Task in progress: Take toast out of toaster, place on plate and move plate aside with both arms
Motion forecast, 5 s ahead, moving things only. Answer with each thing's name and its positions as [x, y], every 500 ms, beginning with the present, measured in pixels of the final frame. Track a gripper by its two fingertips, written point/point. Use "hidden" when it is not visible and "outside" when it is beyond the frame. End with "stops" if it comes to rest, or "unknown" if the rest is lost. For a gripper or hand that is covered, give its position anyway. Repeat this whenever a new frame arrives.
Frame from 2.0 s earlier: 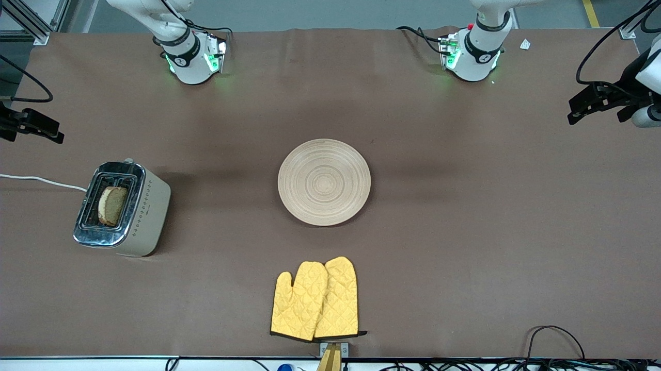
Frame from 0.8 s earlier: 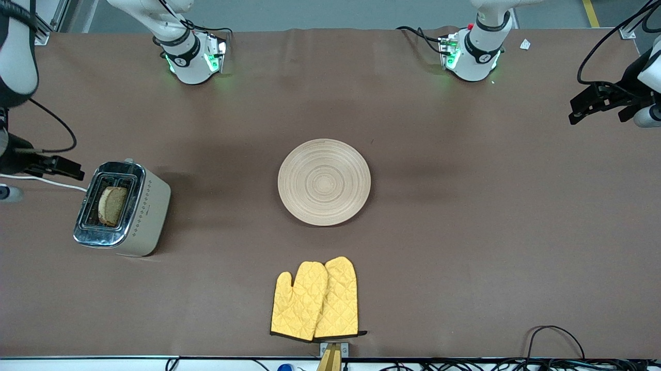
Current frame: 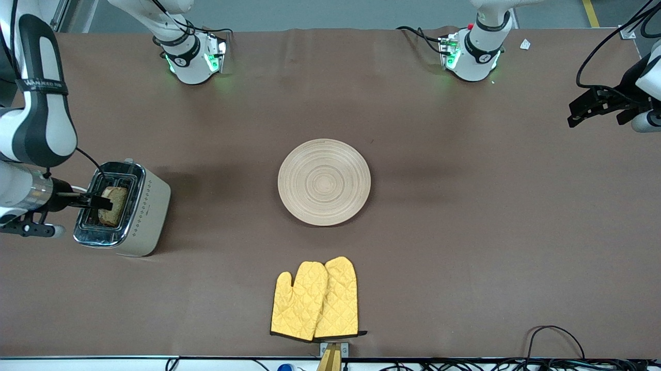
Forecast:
slice of toast: [115, 206] [112, 206] [108, 204] [115, 191] [176, 190] [248, 185] [306, 182] [308, 185] [307, 185] stops
robot's left gripper: [572, 123]/[616, 121] [574, 123]/[619, 121] [575, 123]/[620, 121] [576, 124]/[621, 121] [576, 124]/[621, 122] [582, 125]/[627, 121] [582, 129]/[626, 125] [581, 132]/[625, 128] [587, 133]/[630, 129] stops
robot's right gripper: [78, 204]/[109, 207] [102, 205]/[110, 206] [89, 201]/[93, 201] [94, 182]/[99, 181] [166, 185]/[169, 185] [241, 186]/[243, 186] [296, 177]/[298, 177] [297, 181]/[298, 181] [296, 179]/[297, 178] [292, 178]/[298, 177] [286, 178]/[299, 176]

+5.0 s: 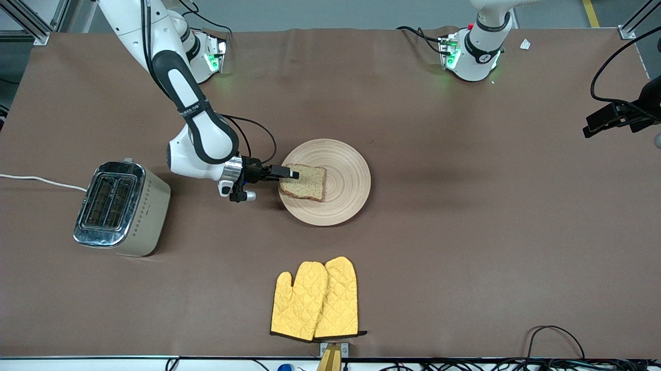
robot's left gripper: [587, 134]/[629, 129] [587, 134]/[629, 129] [587, 134]/[629, 129] [587, 134]/[629, 129] [585, 134]/[627, 129] [571, 137]/[609, 134] [529, 156]/[558, 156] [468, 182]/[492, 187] [416, 189]/[434, 195] [390, 189]/[403, 197] [371, 187]/[378, 194]
robot's right gripper: [286, 178]/[299, 176] [279, 181]/[294, 178] [264, 188]/[279, 186] [251, 190]/[270, 188] [184, 194]/[207, 193] [105, 191]/[136, 190] [36, 162]/[75, 163] [16, 145]/[57, 145] [25, 142]/[66, 141] [21, 140]/[64, 139] [20, 140]/[65, 139]

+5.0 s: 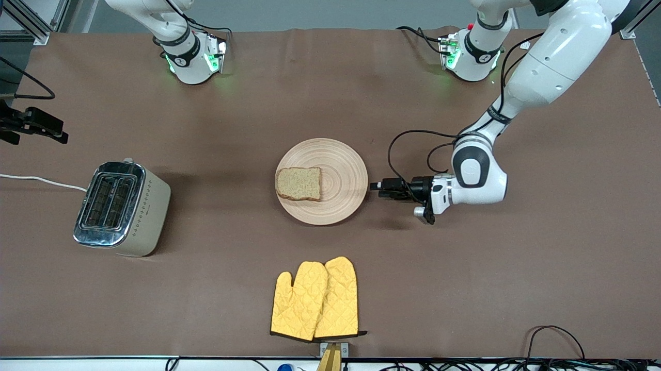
slice of toast: [299, 183] [299, 183] [299, 183] [299, 186] [305, 197] [342, 217] [386, 225] [428, 229] [470, 233] [473, 230] [473, 227]
round wooden plate: [321, 181] [321, 181] [321, 181] [320, 182] [325, 189] [364, 207] [406, 215] [447, 217] [488, 220] stops
robot's left gripper: [370, 187]/[378, 194] [361, 185]/[368, 190] [359, 184]/[364, 188] [360, 184]/[362, 185] [363, 187]/[364, 187] [407, 209]/[407, 209] [483, 213]/[483, 214] [528, 220]/[528, 220] [535, 215]/[535, 215] [530, 209]/[530, 210] [531, 209]/[530, 210]
robot's right gripper: [20, 140]/[65, 139] [12, 139]/[58, 138] [13, 137]/[59, 137] [12, 137]/[58, 137] [19, 138]/[65, 136] [32, 136]/[78, 133] [29, 136]/[75, 133] [9, 132]/[55, 132] [13, 132]/[59, 132] [20, 133]/[65, 132] [31, 132]/[76, 130]

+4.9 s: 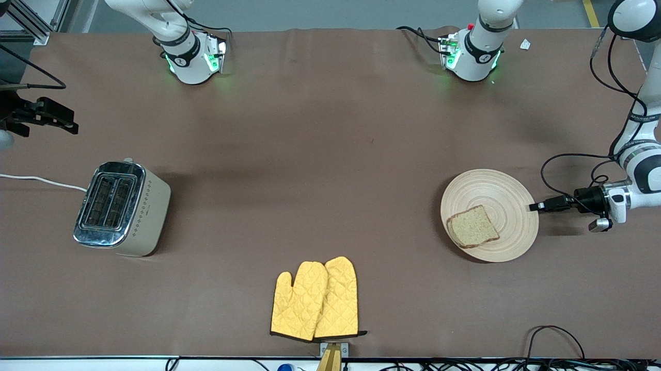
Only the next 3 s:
robot's left gripper: [530, 209]/[530, 210] [555, 214]/[556, 218] [584, 215]/[596, 217] [580, 198]/[607, 197] [576, 178]/[613, 176] [587, 149]/[631, 144] [565, 114]/[610, 112]

